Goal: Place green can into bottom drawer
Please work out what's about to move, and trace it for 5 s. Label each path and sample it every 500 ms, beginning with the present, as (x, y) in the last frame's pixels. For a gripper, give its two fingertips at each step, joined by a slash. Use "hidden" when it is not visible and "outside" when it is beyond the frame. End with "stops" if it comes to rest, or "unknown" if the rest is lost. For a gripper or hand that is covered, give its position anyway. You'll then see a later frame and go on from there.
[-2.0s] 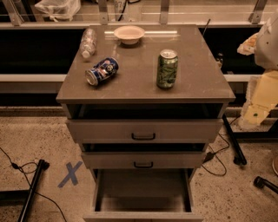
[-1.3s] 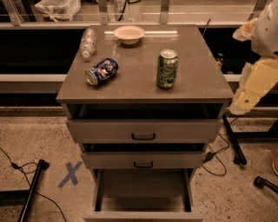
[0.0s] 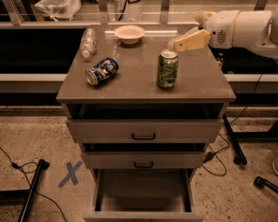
green can: (167, 69) (167, 69) (167, 69) (167, 69) (167, 69) (164, 71) (161, 66) (171, 64) (192, 84) (193, 97) (187, 114)
robot gripper: (171, 46)/(197, 16) (166, 47)/(194, 16) (162, 60)/(187, 31) (156, 74)/(177, 47) (153, 72)/(172, 49) (153, 67)/(164, 52) (151, 60)/(160, 48) (161, 59)/(170, 43) (180, 81)/(188, 61) (181, 95)/(189, 76) (176, 113)/(183, 95)

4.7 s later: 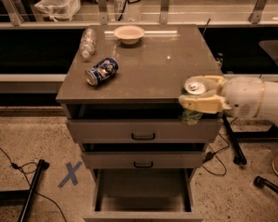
green can: (193, 102) (184, 120) (174, 138) (170, 157) (171, 166) (171, 171) (169, 176) (164, 184) (160, 188) (158, 188) (153, 189)
robot gripper: (181, 100)/(189, 81) (173, 119)/(180, 101) (165, 139)/(170, 122) (162, 159)/(166, 142) (164, 168)/(167, 152) (165, 175)/(168, 158) (164, 181)/(166, 164) (158, 188)/(160, 172) (155, 193)/(157, 177) (153, 193)/(155, 178) (149, 194)/(151, 180)

